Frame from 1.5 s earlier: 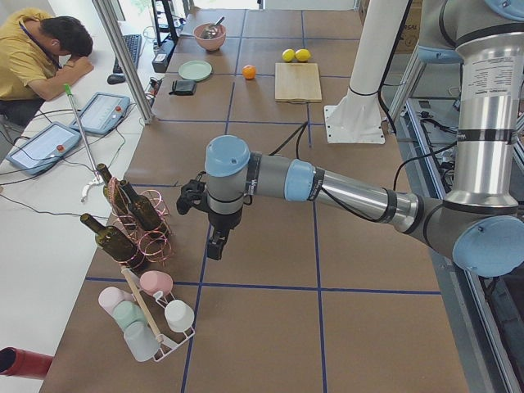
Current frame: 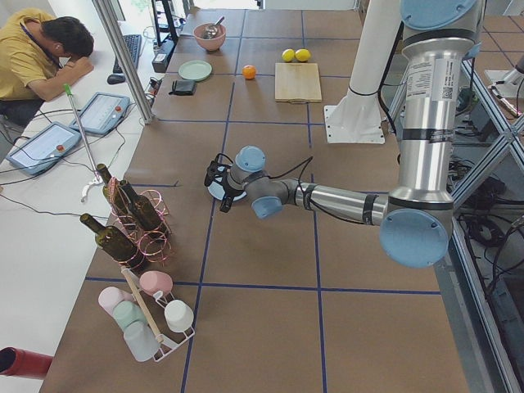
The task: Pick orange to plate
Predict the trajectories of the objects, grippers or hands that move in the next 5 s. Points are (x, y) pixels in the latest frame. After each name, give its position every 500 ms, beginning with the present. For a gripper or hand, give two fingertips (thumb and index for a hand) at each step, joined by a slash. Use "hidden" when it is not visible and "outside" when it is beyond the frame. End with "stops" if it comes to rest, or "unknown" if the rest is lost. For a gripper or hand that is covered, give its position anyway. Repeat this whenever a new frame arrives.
light blue plate: (227, 183) (227, 183) (227, 183) (228, 178) (231, 166) (237, 147) (243, 129) (246, 121) stops
left gripper: (224, 211)/(227, 205) (226, 209)/(229, 204) (229, 206)/(231, 203) (230, 200)/(231, 197) (233, 186)/(234, 183) (239, 165)/(240, 162) (245, 144)/(246, 141) (246, 137)/(248, 132) (226, 146)/(229, 141) (217, 207)/(221, 200) (211, 271)/(216, 261)
human hand on the left: (83, 60)/(92, 64) (83, 60)/(92, 64) (83, 60)/(92, 64) (83, 60)/(92, 64) (80, 58)/(88, 61) (74, 56)/(81, 55) (69, 53)/(73, 50) (66, 53)/(71, 49) (66, 54)/(71, 50) (66, 57)/(72, 53) (67, 60)/(73, 56)

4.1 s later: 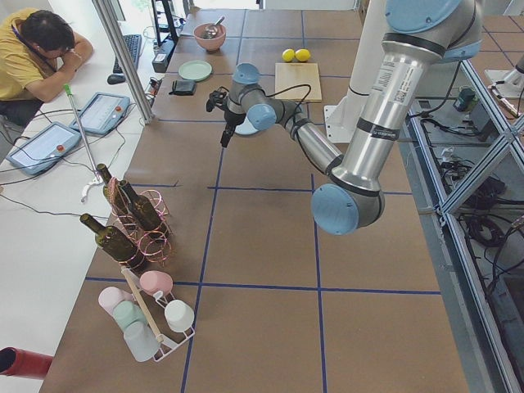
orange: (249, 72) (249, 72) (249, 72) (249, 72) (249, 72) (249, 72) (249, 72) (249, 72) (247, 83) (242, 105) (246, 114)
left gripper: (224, 147)/(226, 142) (216, 218)/(220, 210) (213, 273)/(217, 263) (221, 283)/(225, 273) (229, 293)/(232, 283) stops
right gripper: outside outside (253, 19)/(254, 15) (249, 41)/(250, 36) (245, 63)/(246, 58) (246, 74)/(247, 68) (249, 78)/(250, 71) (250, 78)/(250, 71) (247, 89)/(248, 82) (240, 112)/(242, 104) (243, 120)/(245, 112)
human hand on the left: (66, 54)/(71, 50) (66, 57)/(72, 54) (67, 60)/(74, 56) (70, 59)/(78, 56) (73, 58)/(81, 56) stops

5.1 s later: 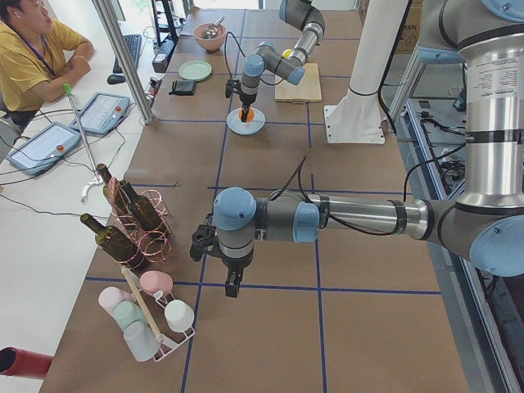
left gripper: (232, 296)/(235, 286) (232, 297)/(235, 286) (233, 297)/(236, 286) (234, 297)/(237, 286) (235, 296)/(238, 285) (236, 295)/(240, 285) (237, 295)/(241, 284) (241, 295)/(244, 285) (244, 296)/(246, 286) stops
right gripper: (244, 121)/(246, 113) (239, 117)/(241, 109) (234, 113)/(236, 105) (229, 93)/(230, 86) (224, 46)/(225, 41) (236, 23)/(237, 18) (260, 12)/(260, 8) (266, 4)/(266, 2) (269, 6)/(269, 3) stops

